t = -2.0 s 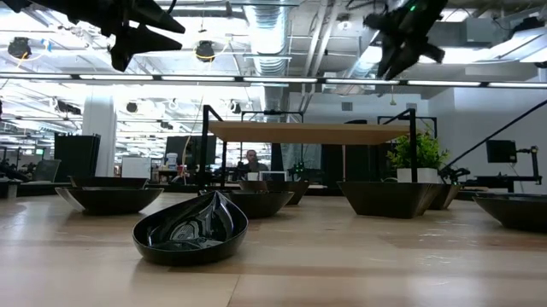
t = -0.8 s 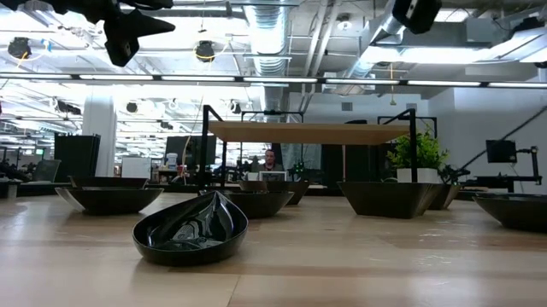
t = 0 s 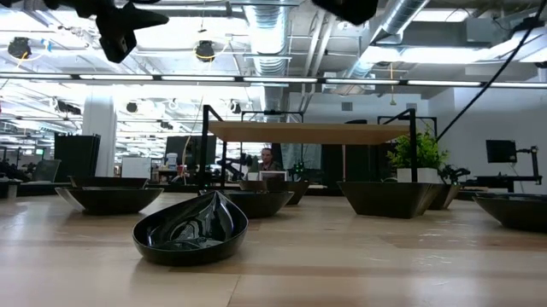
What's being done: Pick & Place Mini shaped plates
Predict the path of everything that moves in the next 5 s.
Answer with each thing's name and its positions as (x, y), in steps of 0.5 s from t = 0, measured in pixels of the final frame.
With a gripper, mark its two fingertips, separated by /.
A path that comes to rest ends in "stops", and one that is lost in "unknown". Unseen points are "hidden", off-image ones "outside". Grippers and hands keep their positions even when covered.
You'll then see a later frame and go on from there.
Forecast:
black teardrop mini plate: (191, 230) (191, 230) (191, 230) (191, 230) (191, 230) (201, 229) (214, 228) (225, 227) (232, 225) (225, 162) (216, 83)
robot's left gripper: (166, 19)/outside (158, 11)/outside stops
robot's right gripper: outside (248, 69)/(265, 93) (248, 98)/(267, 118) (239, 155)/(260, 171) (235, 172)/(255, 185) (216, 200)/(238, 212) (234, 206)/(255, 216) (238, 211)/(253, 218) (245, 214)/(246, 215) (238, 201)/(238, 202) (232, 135)/(232, 135)

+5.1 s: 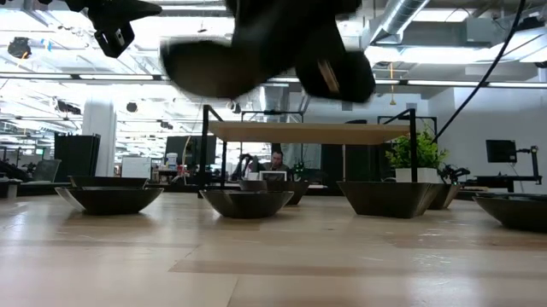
black teardrop mini plate: (214, 67) (271, 11) (332, 31) (355, 72) (353, 104) (354, 113) (355, 118) stops
robot's right gripper: (227, 90)/(227, 90) (269, 10)/(269, 10) (337, 35)/(337, 35) (362, 73)/(362, 73) (355, 106)/(355, 106) (359, 113)/(359, 113) (357, 118)/(357, 118) stops

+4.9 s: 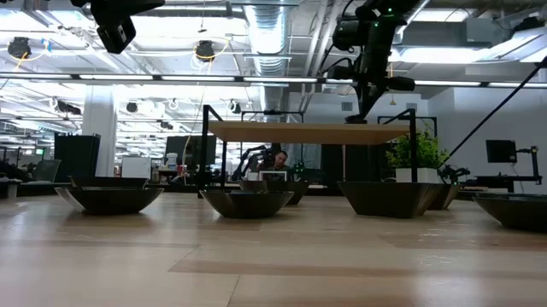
robot's right gripper: (359, 118)/(359, 118) (358, 118)/(361, 118) (364, 91)/(365, 91) (390, 17)/(390, 17) outside outside outside outside outside outside outside

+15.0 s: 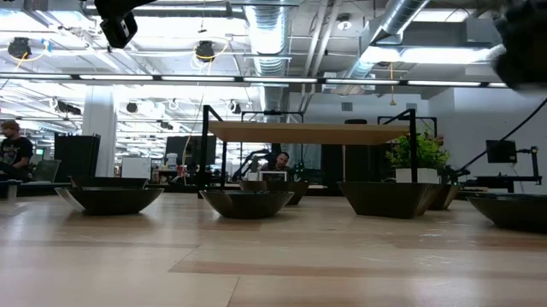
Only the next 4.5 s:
black angular mini plate: hidden (385, 2) (351, 13) (326, 37) (312, 81) (309, 110) (309, 117) (305, 116) stops
robot's right gripper: outside (417, 11)/(417, 11) (366, 16)/(366, 16) (339, 44)/(339, 44) (320, 88)/(320, 88) (323, 115)/(323, 115) (327, 121)/(327, 121) (325, 121)/(325, 121) stops

